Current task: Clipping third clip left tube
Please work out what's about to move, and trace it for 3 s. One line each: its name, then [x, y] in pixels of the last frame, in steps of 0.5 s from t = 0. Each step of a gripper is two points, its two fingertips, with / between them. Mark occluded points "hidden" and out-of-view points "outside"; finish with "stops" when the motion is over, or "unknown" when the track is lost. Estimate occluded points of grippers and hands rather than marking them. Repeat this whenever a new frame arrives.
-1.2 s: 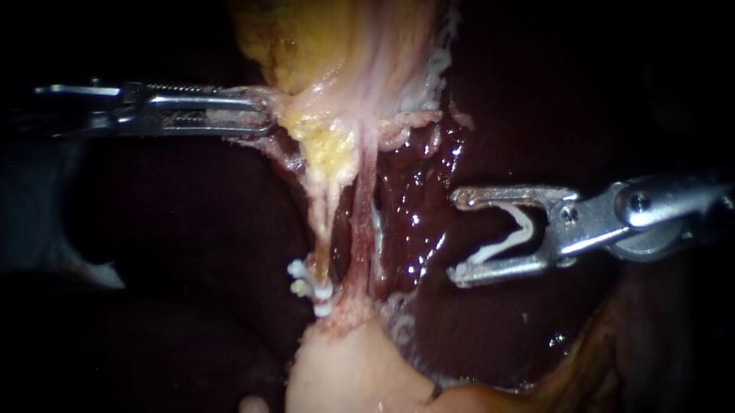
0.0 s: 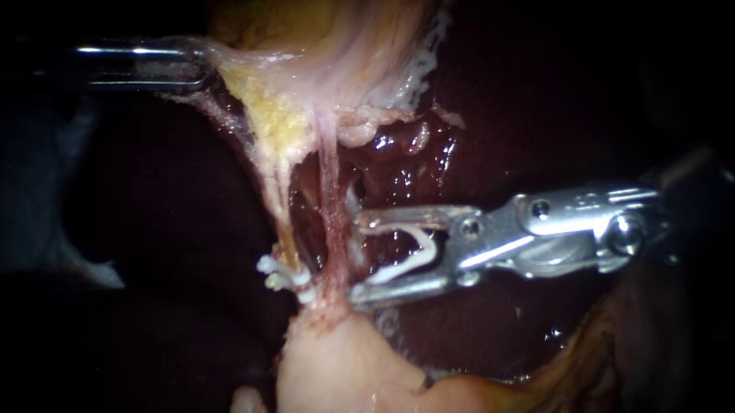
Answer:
white surgical clip: [404, 251] [352, 230] [311, 228] [279, 220] [262, 202] [260, 205] [258, 206]
right gripper: [357, 220]/[350, 296] [311, 200]/[303, 267] [268, 200]/[263, 262] [234, 194]/[227, 255] [219, 180]/[203, 239] [218, 186]/[199, 232] [214, 196]/[205, 218]

